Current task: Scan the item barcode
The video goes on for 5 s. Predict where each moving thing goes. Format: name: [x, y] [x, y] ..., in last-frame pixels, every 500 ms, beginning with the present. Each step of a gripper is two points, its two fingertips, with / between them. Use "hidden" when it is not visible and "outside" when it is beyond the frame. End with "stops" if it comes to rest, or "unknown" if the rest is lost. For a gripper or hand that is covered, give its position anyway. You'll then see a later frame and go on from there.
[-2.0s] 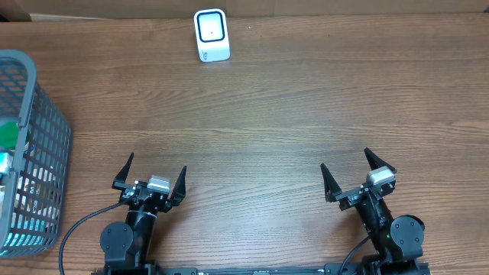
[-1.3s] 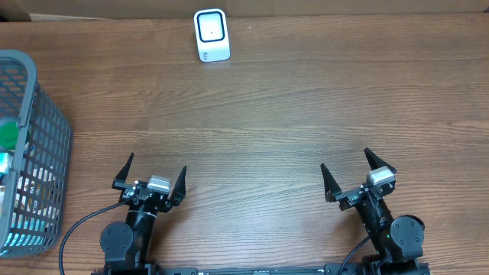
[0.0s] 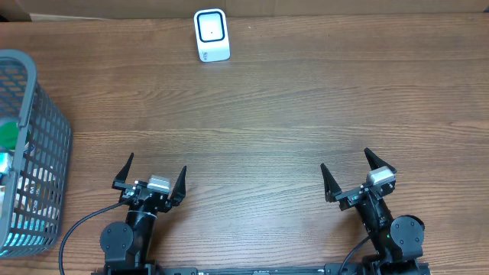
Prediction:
robot's left gripper: [135, 155]/[176, 166] [135, 155]/[176, 166] [134, 155]/[177, 166] [134, 157]/[176, 166] [127, 140]/[173, 150] [126, 121]/[171, 127] [140, 112]/[179, 111] [106, 77]/[156, 74] [33, 59]/[93, 41] outside/[3, 24] outside

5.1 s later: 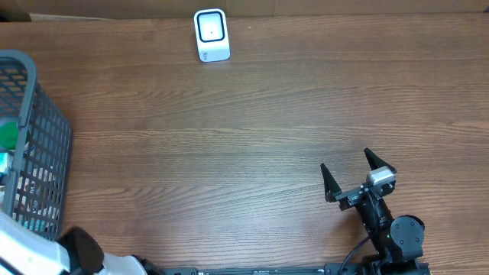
small jar with green lid: [8, 137] [8, 137] [8, 137] [8, 137] [8, 137] [8, 137] [8, 137] [6, 137] hidden [15, 32] [141, 44]
robot's left gripper: outside outside outside outside/[2, 110] outside/[15, 118] outside/[24, 128] [1, 146]/[18, 132] outside/[15, 135] outside outside [134, 44]/[157, 42]

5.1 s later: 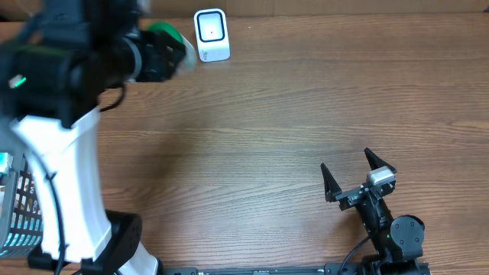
small jar with green lid: [172, 47] [213, 118] [216, 126] [220, 127] [228, 124] [237, 121] stops
robot's left gripper: [156, 57]/[178, 56] [199, 111]/[215, 111] [203, 126]/[217, 126] [204, 130]/[222, 130] [233, 134]/[255, 137] [206, 103]/[247, 107] outside/[37, 58] outside [1, 209]/[21, 173] [11, 214]/[32, 180] [14, 202]/[22, 190]

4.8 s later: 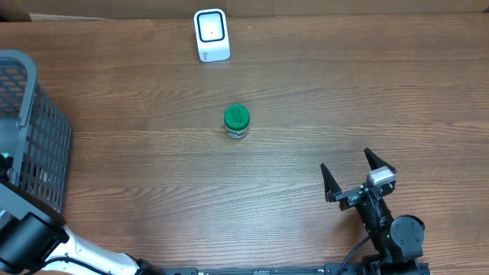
beige and brown snack pouch: [23, 194] [20, 192] [8, 180] [4, 128] [62, 92] [151, 106] [171, 132] [179, 141] stops
robot's left gripper: [11, 208]/[28, 181] [15, 200]/[18, 196] outside outside [52, 59]/[58, 57] [176, 115]/[181, 116] [187, 140]/[191, 141] [183, 130]/[207, 140] [78, 89]/[123, 71] outside outside/[2, 188]

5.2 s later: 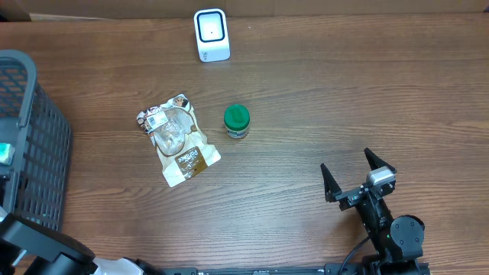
flat teal packet: hidden hidden hidden [23, 189] [37, 184] [40, 183] [40, 183] [42, 174] [51, 130] [76, 92] [226, 140]
robot's left gripper: [3, 234]/[14, 196] [19, 237]/[30, 206] [22, 219]/[23, 219] [2, 152]/[2, 152] outside/[0, 126] [21, 183]/[33, 157] [34, 188]/[43, 173] [33, 180]/[33, 180] outside [80, 99]/[80, 99] [241, 111]/[241, 111]

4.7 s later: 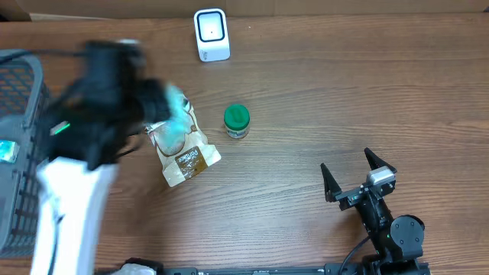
beige and brown snack pouch: [179, 141] [170, 134] stops
flat teal packet: [174, 115] [260, 158] [266, 160] stops
robot's left gripper: [163, 100]/[163, 99] [247, 113]/[247, 113] [181, 69]/[213, 67] outside/[21, 72] outside outside outside outside outside outside outside

